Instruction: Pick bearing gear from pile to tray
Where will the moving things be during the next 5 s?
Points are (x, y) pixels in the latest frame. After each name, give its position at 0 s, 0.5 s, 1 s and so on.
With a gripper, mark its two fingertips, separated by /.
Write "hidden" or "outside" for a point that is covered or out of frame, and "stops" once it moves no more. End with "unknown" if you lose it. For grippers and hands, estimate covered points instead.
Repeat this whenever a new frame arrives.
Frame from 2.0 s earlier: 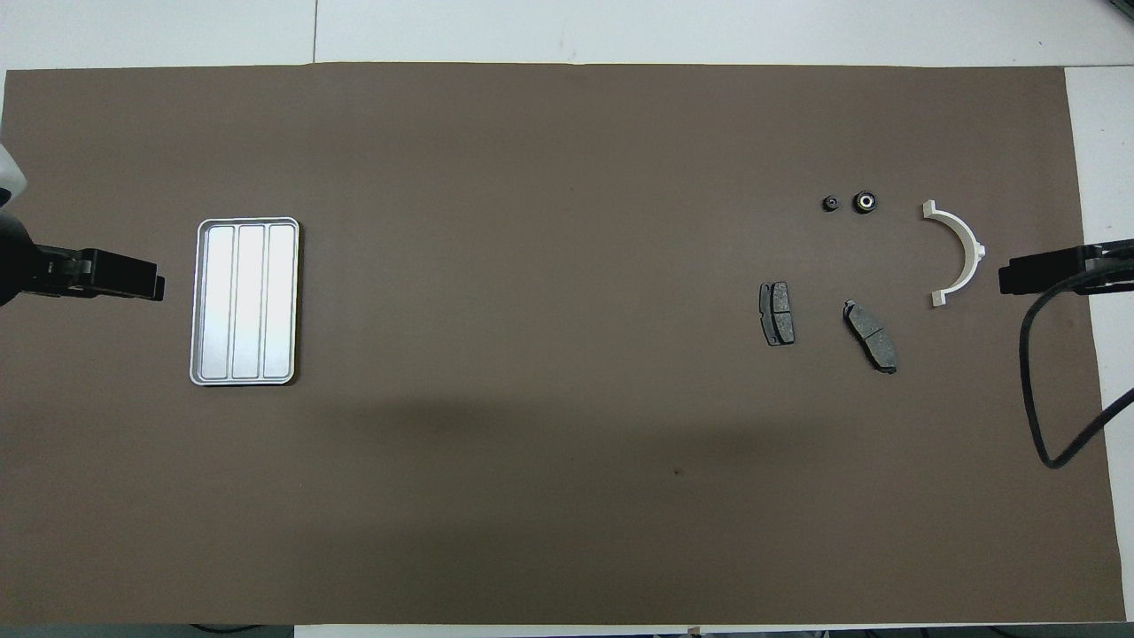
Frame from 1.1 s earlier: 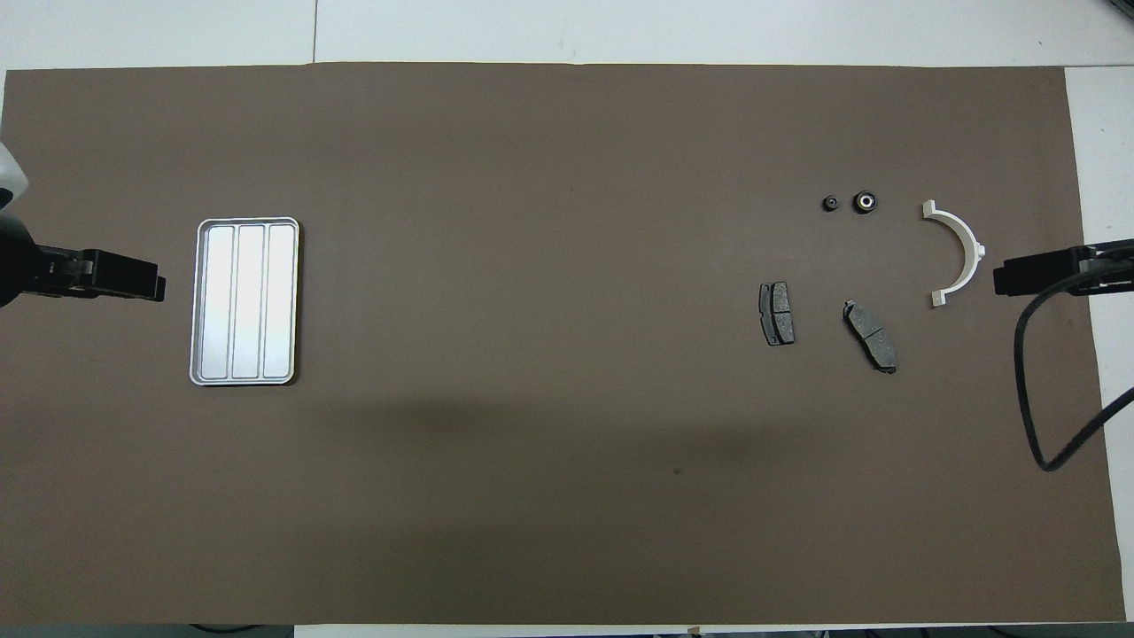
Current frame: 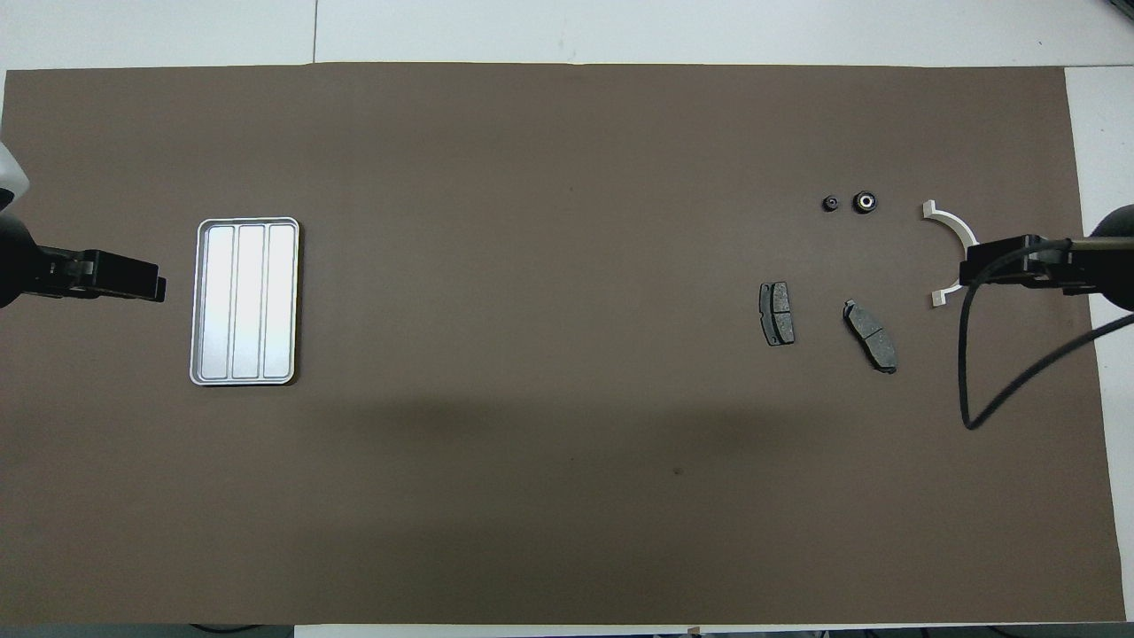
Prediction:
robot's right gripper: (1023, 271)/(933, 256) (898, 245)/(836, 221) (866, 238)/(812, 213) (863, 221)/(813, 196) (861, 220)/(813, 193) (859, 213)/(818, 186) (854, 212)/(818, 187) (850, 212)/(819, 190) (843, 205)/(830, 196) stops

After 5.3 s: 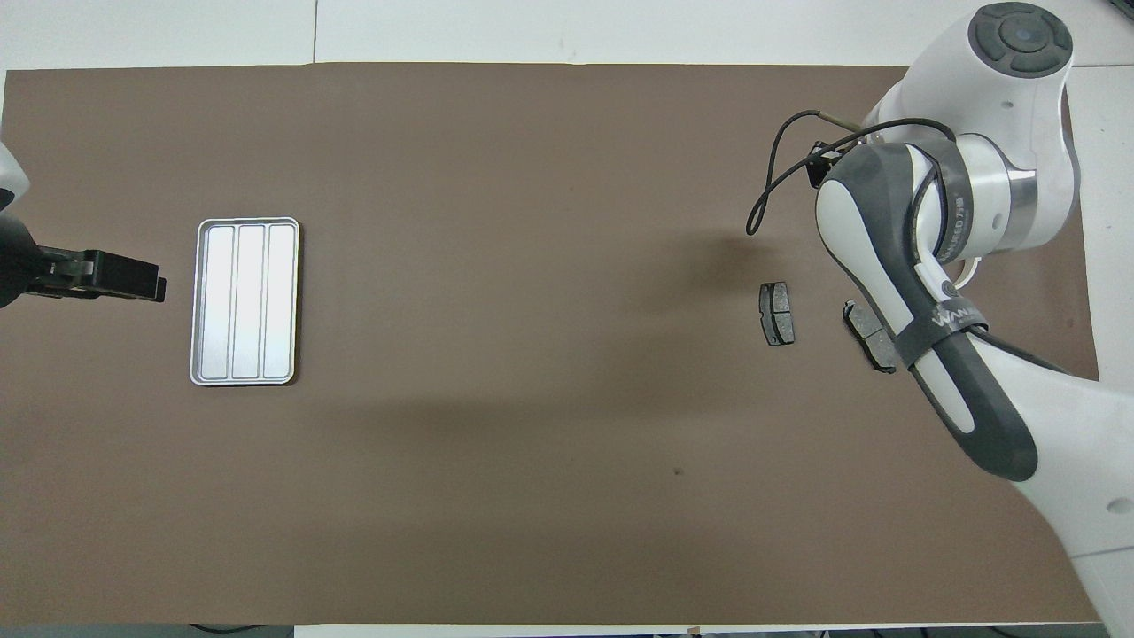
robot's left gripper: (153, 288)/(56, 285) (150, 287)/(53, 285) (153, 285)/(56, 283) (177, 283)/(85, 281) (199, 280)/(113, 281) (221, 276)/(139, 282) (223, 273)/(142, 279) (389, 278)/(312, 297) (493, 312)/(425, 333) (538, 343)/(476, 361) (537, 344)/(477, 362)
robot's right gripper: (839, 214)/(823, 206) (779, 245)/(760, 236) (576, 339)/(560, 326) (535, 371)/(521, 359) (526, 374)/(513, 364) (526, 367)/(514, 357) (548, 366)/(510, 328) (661, 288)/(605, 241) (856, 213)/(786, 188) (911, 210)/(844, 186) (904, 211)/(845, 187)

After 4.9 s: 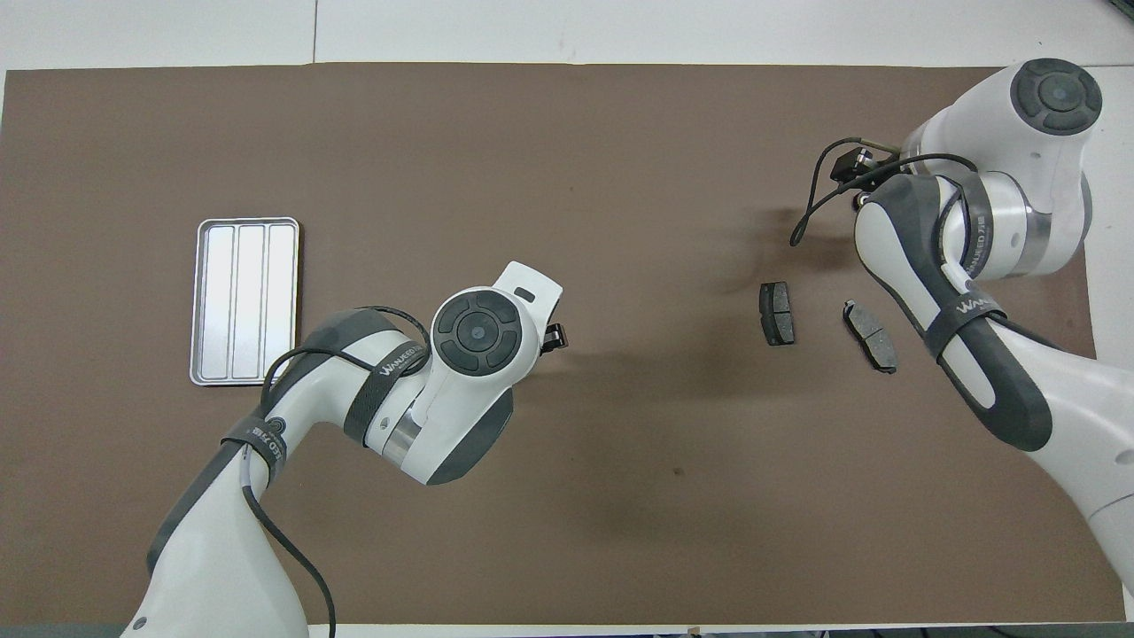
small black bearing gear: hidden hidden hidden hidden (439, 273) (282, 255) (257, 277) (245, 305) (249, 329) stops
robot's left gripper: (538, 342)/(477, 360) (534, 352)/(475, 368) (537, 349)/(478, 365) (517, 354)/(501, 359) (473, 314)/(457, 317) (280, 263)/(261, 263) (227, 282)/(210, 281) (241, 316)/(225, 314) (243, 328)/(227, 326) (244, 328)/(228, 326) (254, 325)/(239, 324)
robot's right gripper: (904, 211)/(844, 187) (896, 217)/(839, 194) (902, 214)/(846, 190) (898, 214)/(847, 193) (895, 213)/(849, 193) (883, 205)/(858, 194) (881, 204)/(860, 195) (883, 214)/(862, 205) (899, 217)/(872, 209) (809, 243)/(780, 232) (666, 300)/(642, 283)

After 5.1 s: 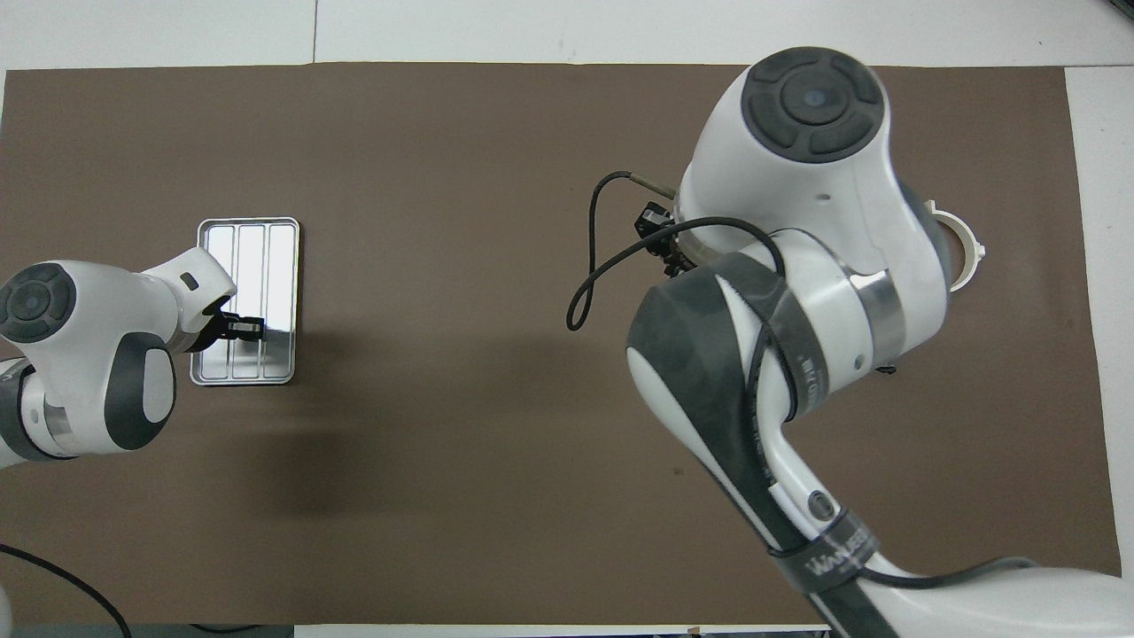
robot's left gripper: (259, 325)/(240, 324) (265, 308)/(200, 301) (279, 252)/(205, 253) (302, 246)/(230, 253) (301, 245)/(230, 252) (381, 261)/(311, 272) (519, 321)/(452, 337) (549, 320)/(488, 336) (554, 311)/(494, 326) (552, 308)/(492, 322) (551, 299)/(490, 314)
robot's right gripper: (650, 308)/(626, 291) (599, 325)/(578, 308) (567, 335)/(549, 319) (551, 329)/(534, 314) (555, 329)/(534, 309) (603, 291)/(558, 243) (734, 231)/(666, 200) (872, 192)/(793, 182) (911, 184)/(830, 174) (944, 178)/(860, 181) (1031, 218)/(937, 228)

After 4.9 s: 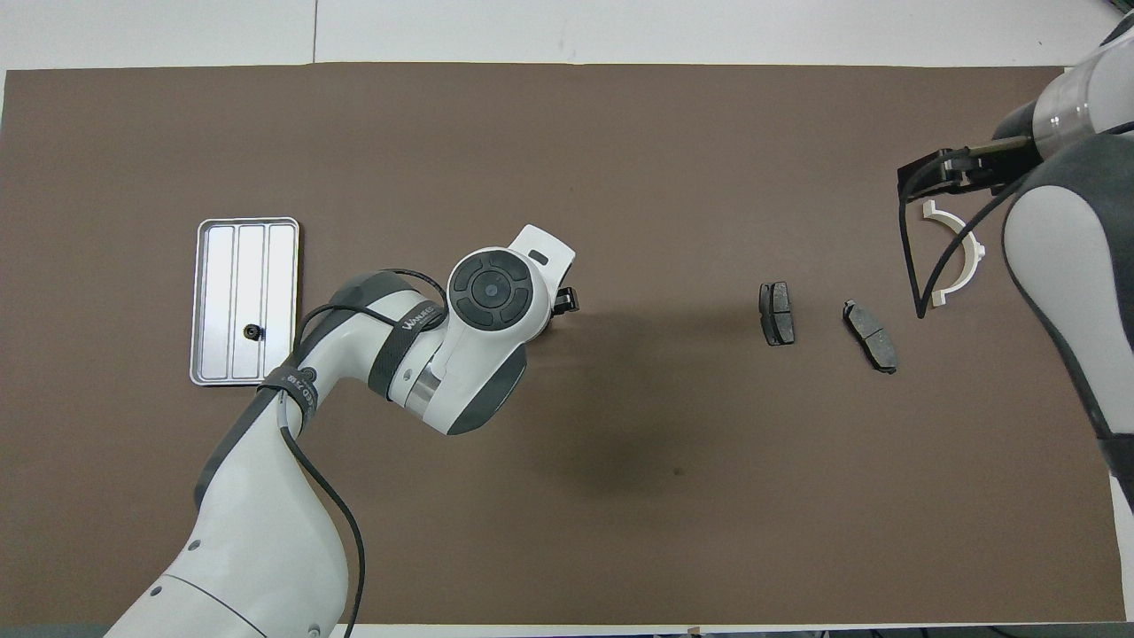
large black bearing gear: hidden hidden hidden hidden hidden hidden hidden (372, 238) (217, 224) (220, 239) (229, 254)
robot's left gripper: (550, 301)/(490, 315) (558, 293)/(498, 307) (560, 306)/(501, 319) (563, 311)/(504, 323) (561, 312)/(503, 323) (550, 317)/(517, 323) (525, 296)/(502, 300) (265, 236)/(236, 235) (231, 224)/(205, 222) (207, 242)/(183, 239) (229, 254)/(206, 251)
robot's right gripper: (1020, 208)/(928, 218) (1064, 263)/(963, 275) (1072, 284)/(970, 295) (1076, 277)/(974, 288) stops

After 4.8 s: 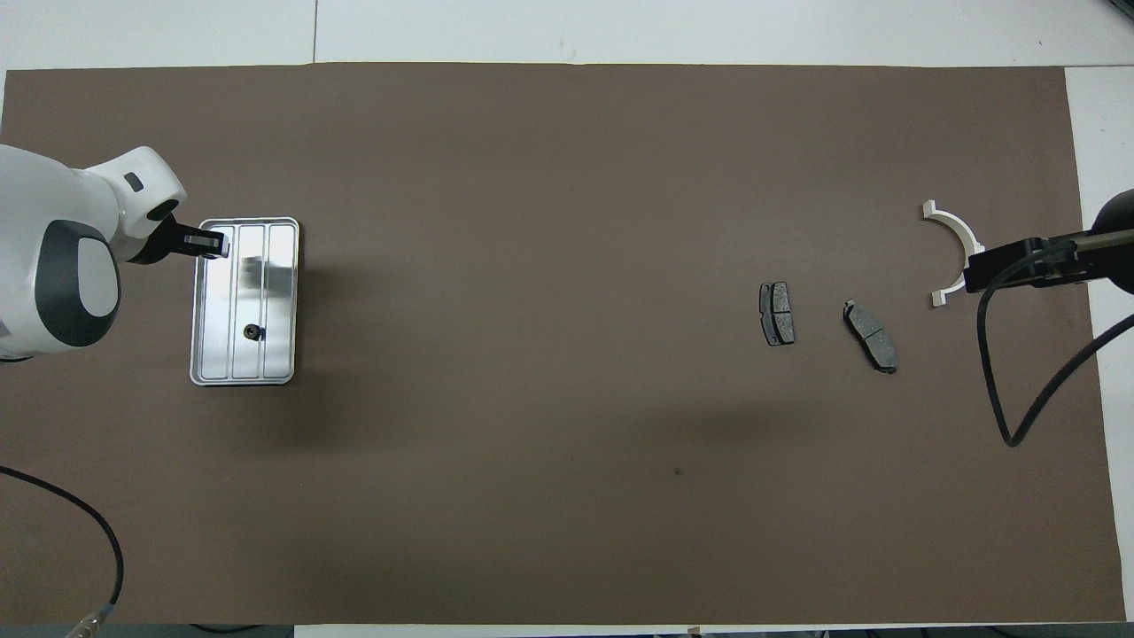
large black bearing gear: (218, 246) (244, 264) (260, 269) (260, 269) (252, 271) stops
robot's left gripper: (223, 250)/(200, 247) (243, 262)/(221, 259) (263, 267)/(240, 265) (262, 268)/(240, 265) (253, 269)/(230, 266) (251, 269)/(229, 266) (252, 269)/(229, 266) (252, 269)/(230, 266) (266, 270)/(218, 264) (249, 244)/(197, 237) (195, 202)/(127, 202)

